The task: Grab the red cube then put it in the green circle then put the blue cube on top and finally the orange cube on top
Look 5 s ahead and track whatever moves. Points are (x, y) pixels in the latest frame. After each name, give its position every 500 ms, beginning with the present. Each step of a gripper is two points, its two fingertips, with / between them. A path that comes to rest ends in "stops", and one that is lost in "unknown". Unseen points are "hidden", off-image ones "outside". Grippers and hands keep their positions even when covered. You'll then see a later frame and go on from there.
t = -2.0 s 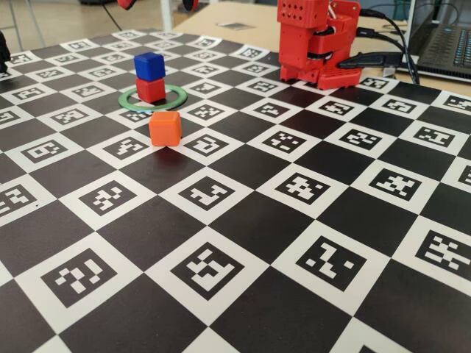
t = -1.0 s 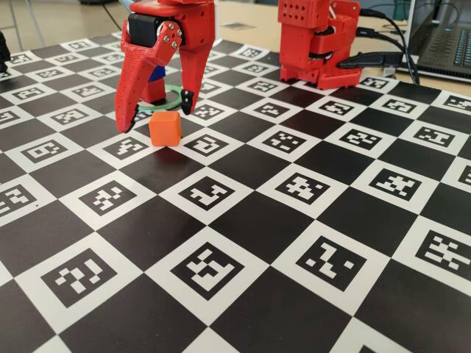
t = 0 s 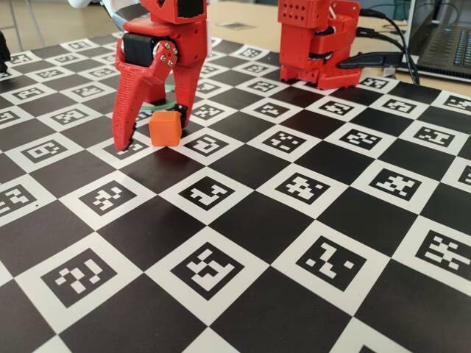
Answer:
orange cube: (165, 129) (165, 129) (165, 129) (165, 129) (165, 129) (168, 125) (169, 98) (150, 17) hidden (139, 4) (144, 19)
red robot gripper: (122, 150)/(181, 128) (121, 152)/(175, 127) (133, 154)/(171, 128) (146, 157)/(169, 129) (156, 156)/(170, 129) (164, 145)/(172, 126) (162, 117)/(174, 98) (135, 33)/(161, 18) outside (123, 12)/(153, 7) (129, 32)/(158, 26)

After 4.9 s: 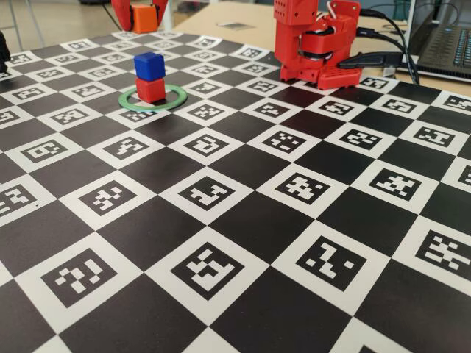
orange cube: (144, 18) (146, 23) (149, 23) (150, 26) (151, 32) (152, 39) (152, 39) (151, 41) (150, 43) (148, 44) (146, 44)
red robot gripper: (129, 31)/(158, 26) (132, 35)/(160, 29) (134, 35)/(162, 29) (136, 37)/(163, 32) (137, 44)/(164, 38) (138, 51)/(165, 44) (138, 52)/(164, 45) (137, 53)/(164, 46) (136, 54)/(163, 48) (129, 54)/(162, 47) (110, 52)/(161, 46)

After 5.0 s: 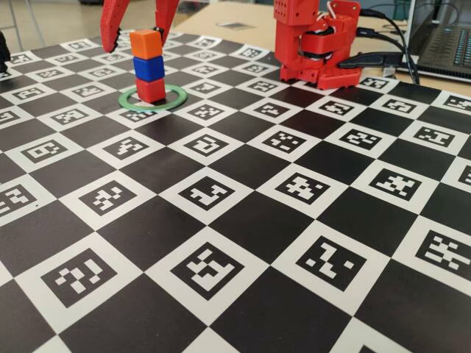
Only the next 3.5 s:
red robot gripper: (110, 52)/(161, 46) (113, 18)/(165, 21) outside (217, 34)/(216, 31) (241, 74)/(237, 71) (254, 95)/(249, 94) (255, 99)/(251, 98) (254, 98)/(250, 98)

